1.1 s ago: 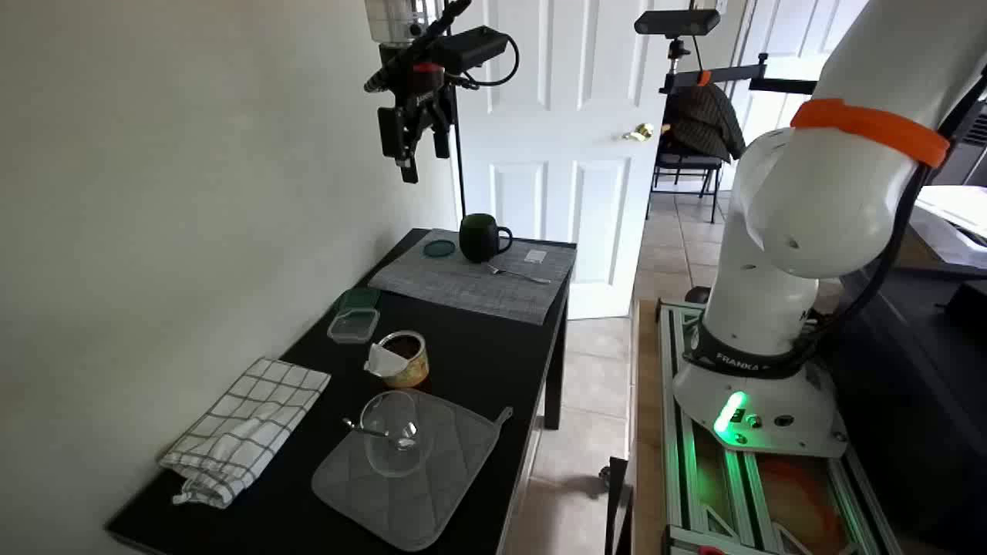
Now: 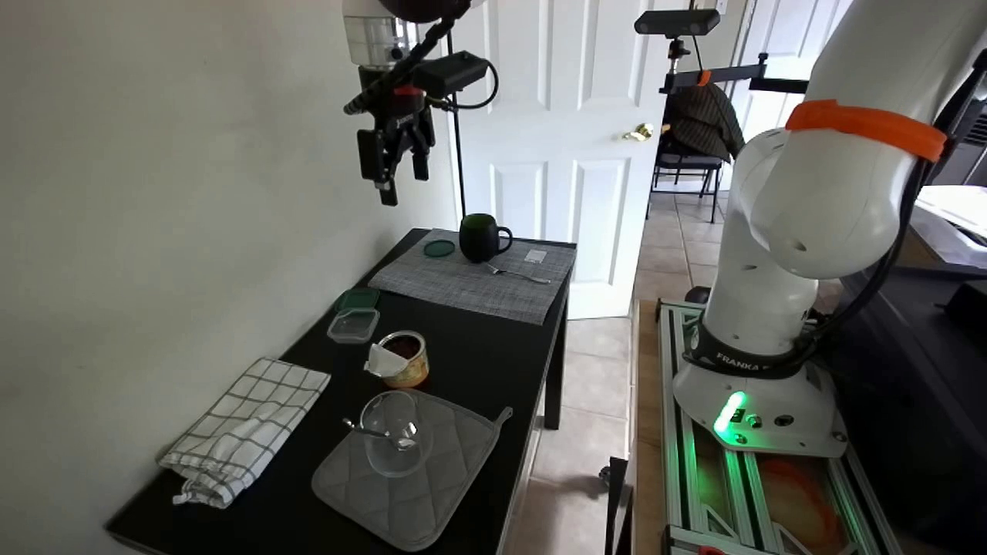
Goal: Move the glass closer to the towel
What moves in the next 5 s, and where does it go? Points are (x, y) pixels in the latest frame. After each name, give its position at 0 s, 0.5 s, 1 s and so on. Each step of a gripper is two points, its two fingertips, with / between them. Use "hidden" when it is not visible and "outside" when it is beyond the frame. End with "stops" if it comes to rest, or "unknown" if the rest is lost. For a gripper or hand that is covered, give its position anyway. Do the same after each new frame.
clear drinking glass: (393, 433) (393, 433) (393, 433) (393, 433) (393, 433) (392, 434) (386, 436) (375, 419) (347, 344) (348, 310) (373, 293)
metal spoon: (382, 435) (382, 435) (382, 435) (382, 435) (382, 435) (379, 434) (373, 432) (376, 415) (346, 341) (351, 307) (377, 291)
gripper: (421, 179)/(393, 203) (395, 271)/(373, 294) (397, 280)/(378, 302) (410, 308)/(396, 347) (387, 343)/(381, 384) (389, 377)/(388, 403) (382, 401)/(382, 404) (374, 390)/(374, 392) (352, 302)/(352, 304) (356, 277)/(355, 278) (405, 254)/(404, 255)

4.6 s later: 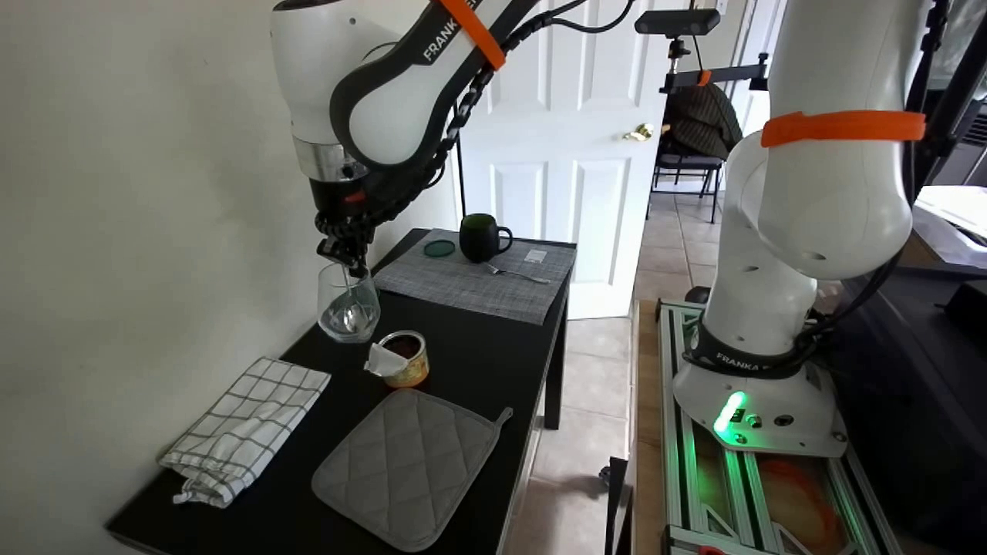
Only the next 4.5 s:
clear drinking glass: (349, 304) (379, 290) (409, 277) (426, 271) (416, 279) (407, 287) (408, 292) (413, 295) stops
metal spoon: (352, 301) (383, 289) (414, 277) (432, 272) (422, 280) (412, 287) (412, 292) (417, 295) stops
gripper: (359, 272)/(358, 274) (416, 253)/(414, 254) (438, 245)/(437, 246) (439, 262)/(438, 263) (426, 274)/(425, 275) (422, 275)/(420, 275) (424, 277)/(422, 278) (429, 277)/(428, 278) (434, 279)/(432, 280) (441, 275)/(423, 283)

